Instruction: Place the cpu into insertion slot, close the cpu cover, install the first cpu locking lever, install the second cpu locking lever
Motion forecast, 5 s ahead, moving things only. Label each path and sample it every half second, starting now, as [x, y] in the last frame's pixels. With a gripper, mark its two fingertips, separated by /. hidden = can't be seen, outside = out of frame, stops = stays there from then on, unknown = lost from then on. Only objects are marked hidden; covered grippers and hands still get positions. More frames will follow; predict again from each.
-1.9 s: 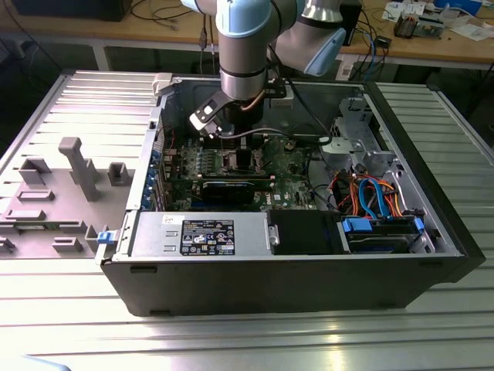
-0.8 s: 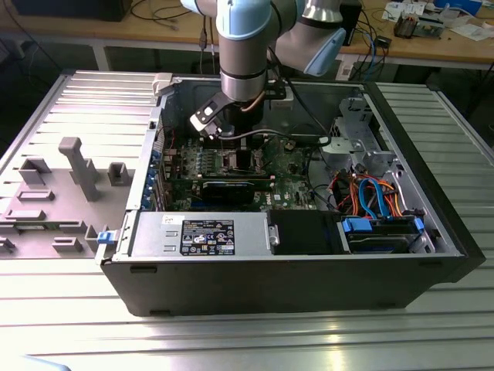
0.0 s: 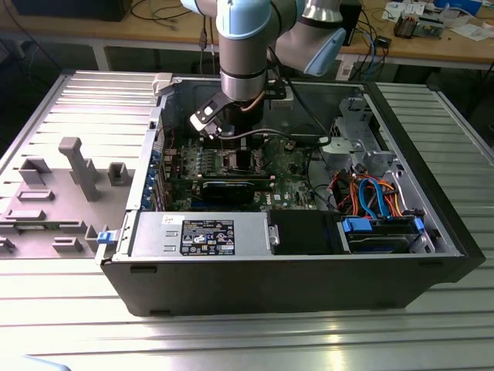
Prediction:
gripper: [243, 171]/[243, 155] [243, 171]/[243, 155] [243, 170]/[243, 154] [243, 170]/[243, 154] [243, 171]/[243, 153] [243, 170]/[243, 151] [244, 166]/[243, 148] [243, 160]/[243, 154] stops

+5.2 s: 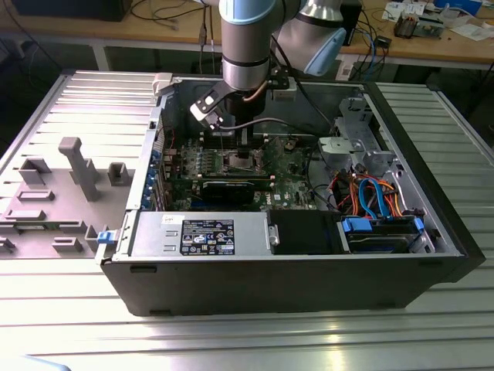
gripper: [243, 157]/[243, 157] [243, 156]/[243, 155] [244, 154]/[244, 153] [244, 154]/[244, 153] [243, 153]/[243, 152] [244, 147]/[244, 147] [244, 146]/[244, 146] stops

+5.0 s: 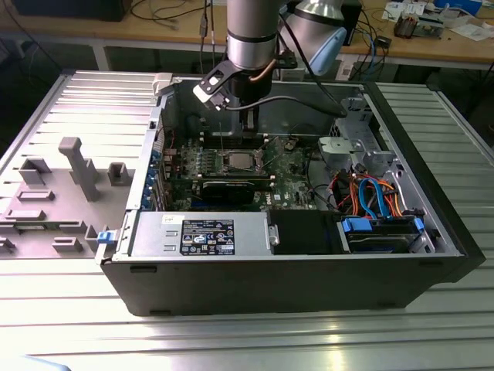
gripper: [247, 144]/[247, 144] [253, 142]/[253, 142] [259, 141]/[259, 141] [273, 140]/[273, 140] [278, 140]/[278, 140] [284, 141]/[284, 140] [284, 141]/[284, 140] [287, 141]/[286, 141] [290, 141]/[290, 141] [290, 142]/[290, 142] [289, 145]/[289, 145]

